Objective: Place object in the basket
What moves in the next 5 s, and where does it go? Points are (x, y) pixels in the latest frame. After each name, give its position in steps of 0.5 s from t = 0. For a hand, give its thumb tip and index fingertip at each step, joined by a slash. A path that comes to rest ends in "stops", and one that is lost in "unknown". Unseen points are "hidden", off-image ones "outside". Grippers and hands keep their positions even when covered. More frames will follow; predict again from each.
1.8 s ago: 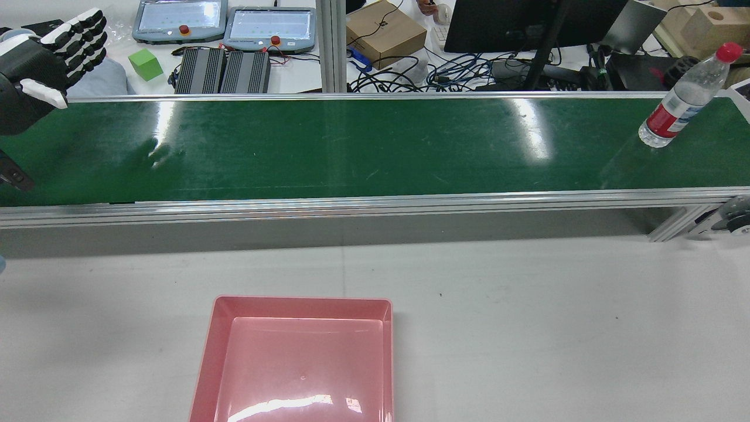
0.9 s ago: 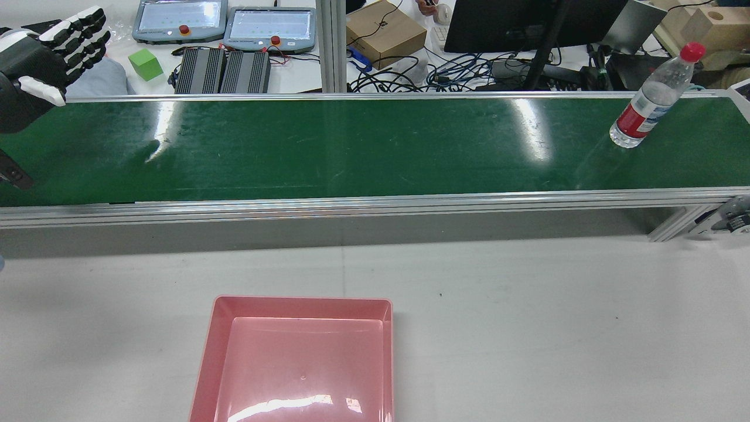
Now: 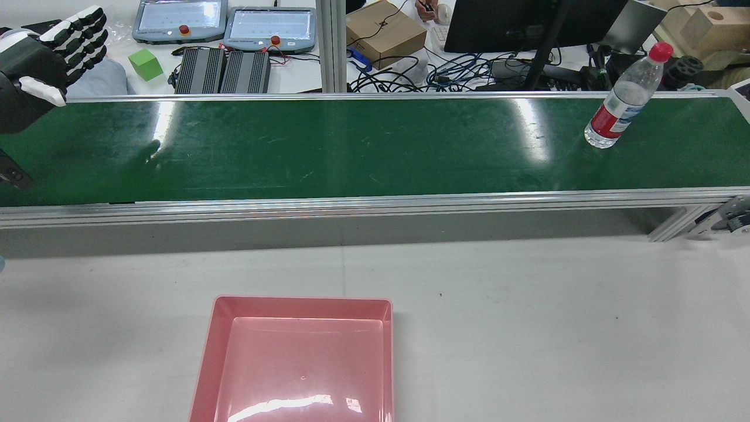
clear plastic bottle with red cap and label: (626, 98) (608, 98) (592, 98) (576, 98) (559, 98) (541, 98) (524, 98) (506, 98) (488, 98) (470, 98) (453, 98)

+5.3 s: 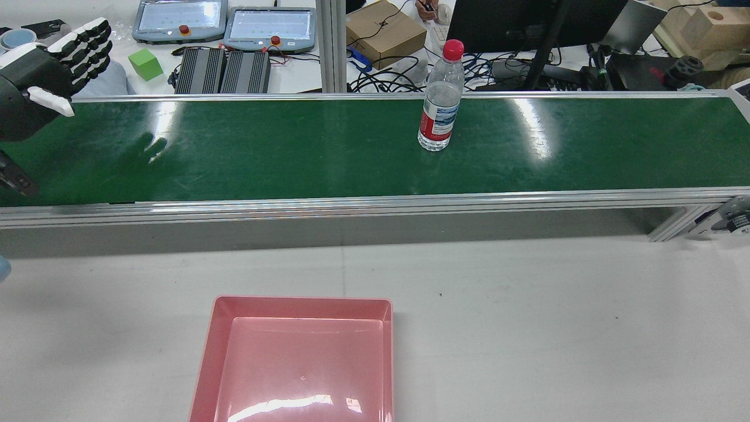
clear plastic bottle with red cap and label: (442, 98) (423, 99) (404, 99) (385, 100) (367, 100) (349, 100) (329, 100) (311, 100) (294, 100) (275, 100) (256, 100)
black and white five-fingered robot hand: (71, 114)/(105, 22) (71, 114)/(105, 22) (71, 114)/(105, 22) (76, 116)/(109, 25) (91, 126)/(122, 34) (104, 132)/(132, 40) (110, 132)/(134, 39) (115, 132)/(136, 37) (126, 127)/(144, 32) (147, 123)/(162, 29) (166, 126)/(180, 30)

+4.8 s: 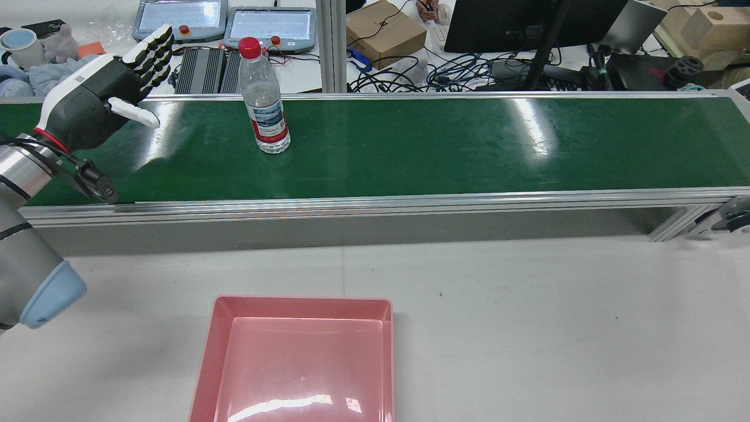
clear plastic bottle with red cap and label: (264, 100) (244, 100) (224, 100) (207, 100) (180, 103) (170, 92) (167, 83) (196, 138) (256, 222) (283, 267) (325, 316)
black and white five-fingered robot hand: (157, 124)/(170, 29) (182, 128)/(196, 32) (196, 133)/(211, 37) (205, 131)/(220, 42) (208, 121)/(205, 63) (206, 95)/(200, 53) (205, 75)/(203, 40) (237, 148)/(240, 100) (300, 242)/(303, 178) (296, 287)/(318, 188) (274, 296)/(327, 180)

